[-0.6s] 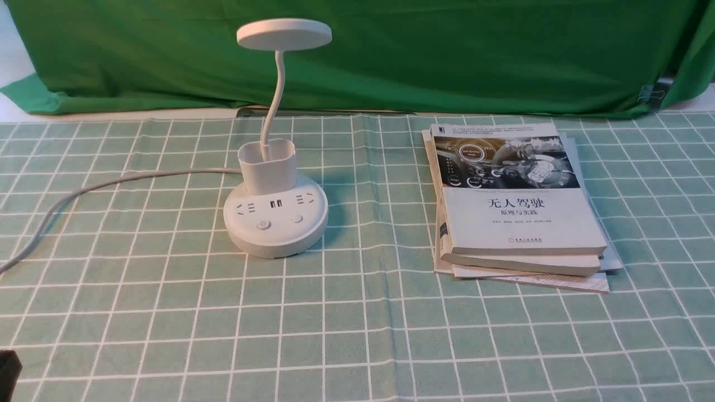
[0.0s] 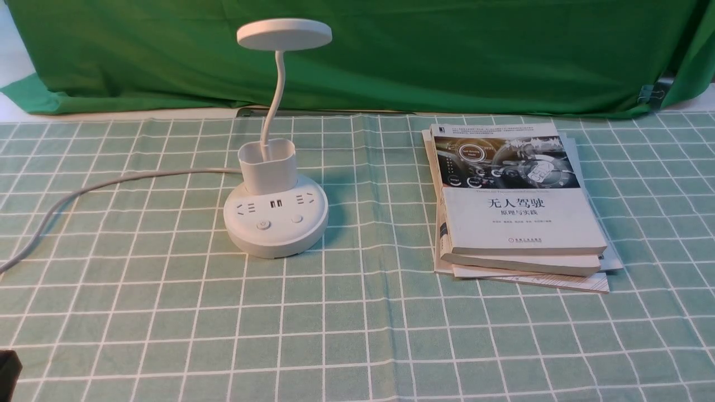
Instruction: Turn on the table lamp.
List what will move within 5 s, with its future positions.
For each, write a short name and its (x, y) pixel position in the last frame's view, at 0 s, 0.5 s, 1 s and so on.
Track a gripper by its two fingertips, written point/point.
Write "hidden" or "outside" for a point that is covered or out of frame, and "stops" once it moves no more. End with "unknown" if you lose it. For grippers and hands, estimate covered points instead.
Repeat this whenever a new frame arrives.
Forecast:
black robot gripper: (9, 351)/(16, 357) outside outside outside (213, 276)/(219, 289) (289, 232)/(296, 232) (290, 224)/(297, 224) (292, 217)/(298, 216) (290, 219)/(297, 218) (223, 269)/(232, 269) (130, 222)/(140, 241)

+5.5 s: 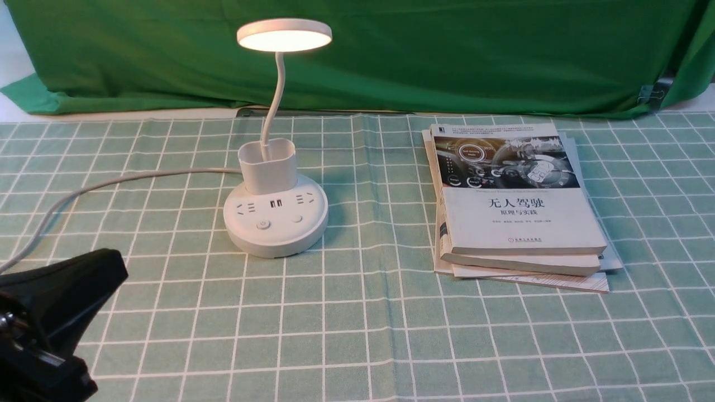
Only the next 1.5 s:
black robot gripper: (115, 252)/(125, 271) outside (8, 349)/(16, 357) (8, 350)/(16, 358)

